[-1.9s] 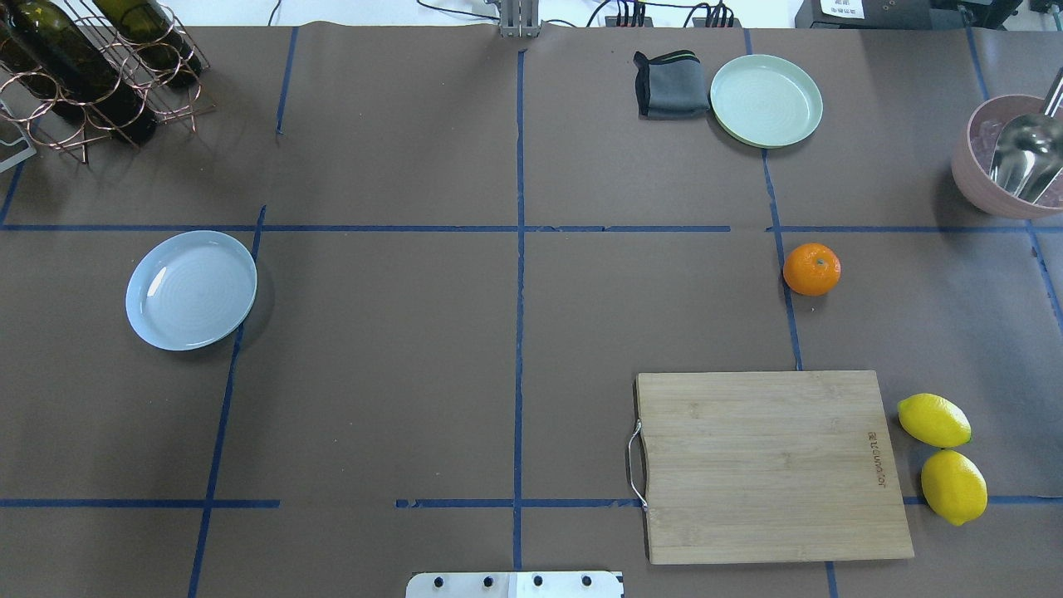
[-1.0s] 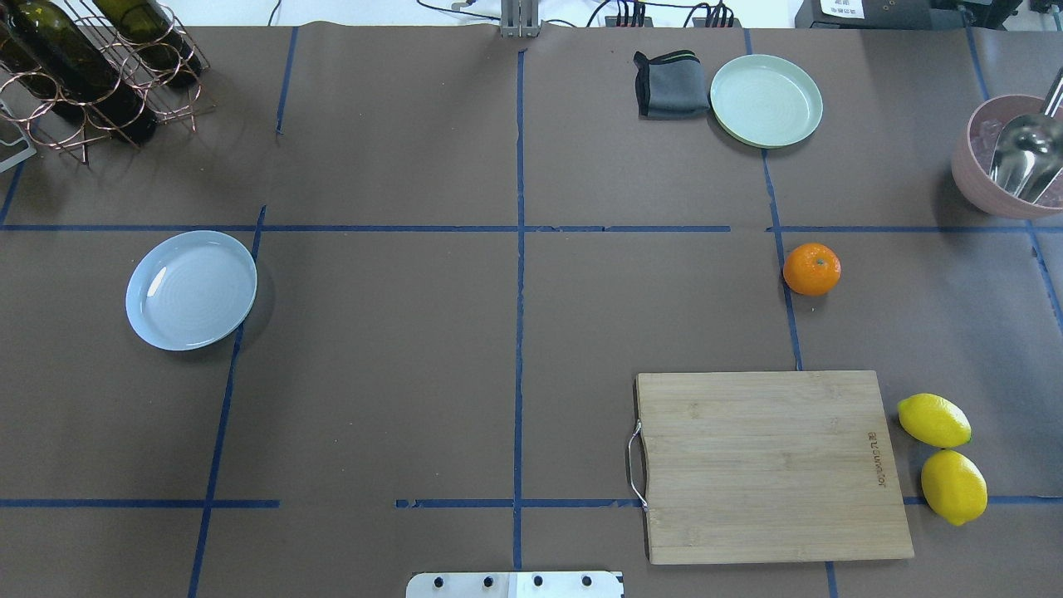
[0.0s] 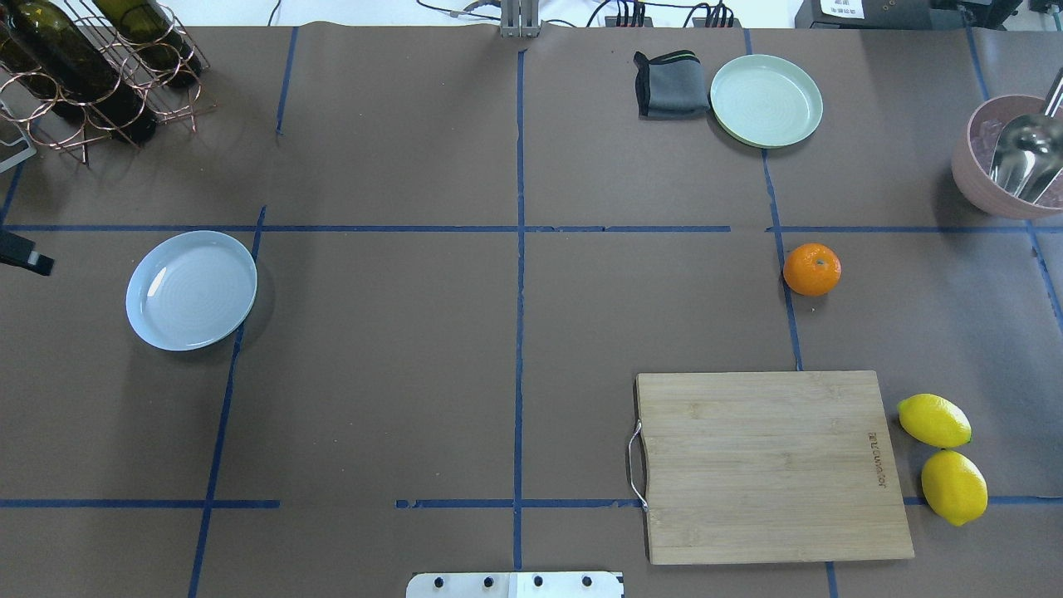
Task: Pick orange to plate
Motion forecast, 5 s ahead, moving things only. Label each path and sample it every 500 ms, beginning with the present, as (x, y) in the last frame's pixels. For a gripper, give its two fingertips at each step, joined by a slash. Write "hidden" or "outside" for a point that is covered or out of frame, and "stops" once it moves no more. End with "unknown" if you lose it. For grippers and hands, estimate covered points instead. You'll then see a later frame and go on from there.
light blue plate: (191, 291) (191, 291) (191, 291) (197, 291) (218, 293) (282, 292) (386, 287) (490, 283) (516, 296) stops
robot's left gripper: outside/(41, 268) (91, 287)/(146, 284) (111, 301)/(159, 299) (128, 305)/(163, 304) (151, 299)/(164, 299) (199, 280)/(200, 280) (348, 275)/(349, 274) (435, 295)/(437, 294) (454, 309)/(455, 308) (454, 307)/(477, 300) (442, 303)/(491, 286)
robot's right gripper: outside outside outside outside outside outside outside outside outside (1022, 231)/outside (875, 222)/(931, 229)

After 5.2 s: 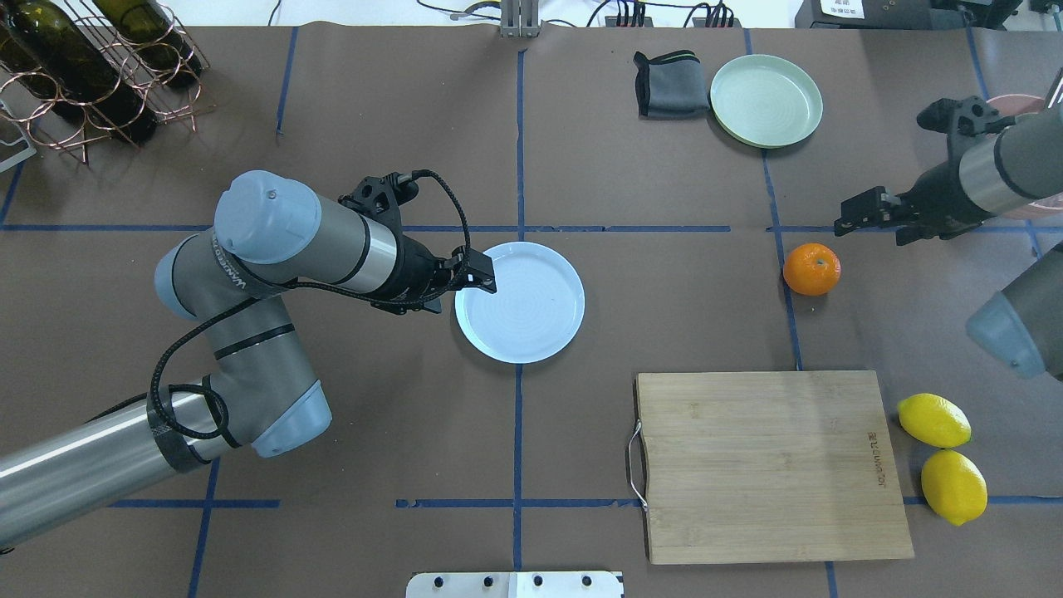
orange: (812, 269) (812, 269) (812, 269) (812, 269) (812, 269) (812, 269) (770, 264) (645, 256) (549, 281) (524, 293) (518, 292)
robot's left gripper: (439, 304)/(489, 287) (433, 306)/(484, 288) (432, 303)/(483, 285) (431, 301)/(484, 283) (431, 301)/(484, 283) (432, 301)/(486, 281) (435, 294)/(490, 274) (381, 281)/(435, 259) (306, 284)/(357, 260) stops
robot's right gripper: (839, 229)/(896, 237) (796, 249)/(853, 258) (787, 260)/(844, 267) (788, 263)/(846, 269) (785, 269)/(843, 274) (785, 268)/(841, 273) (764, 255)/(811, 261) (615, 251)/(663, 265) (522, 273)/(569, 288) (502, 287)/(549, 300) (494, 281)/(552, 298)

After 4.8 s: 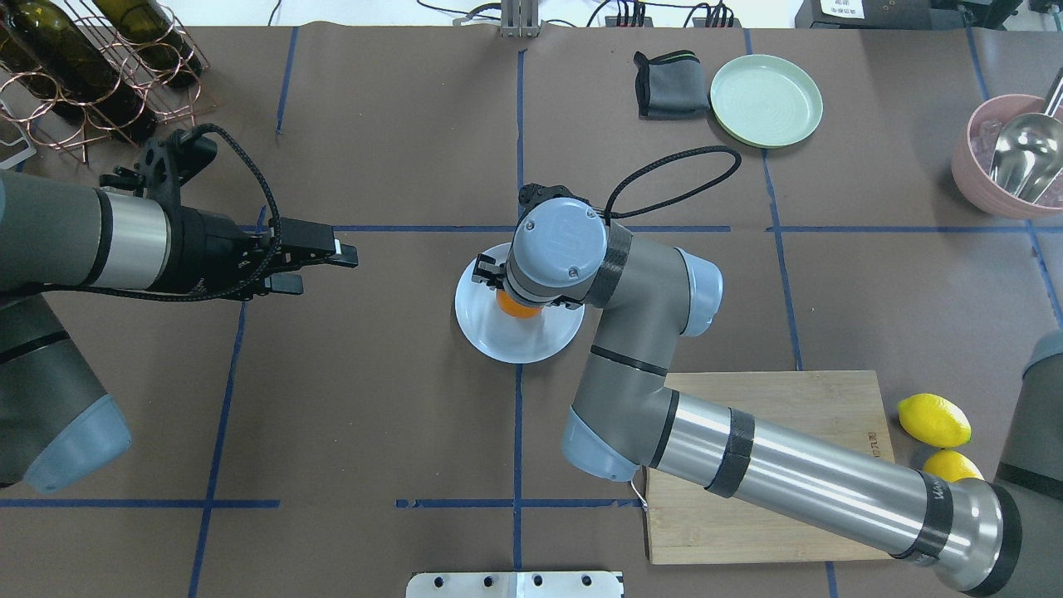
robot's left gripper: (303, 284)/(353, 260) (300, 283)/(351, 260) (237, 254)/(296, 251) (56, 222)/(112, 243) outside outside outside outside outside outside outside
robot's right gripper: (497, 284)/(546, 298) (520, 273)/(581, 291) (705, 219)/(772, 239) (987, 180)/(1054, 178) outside outside outside outside outside outside outside

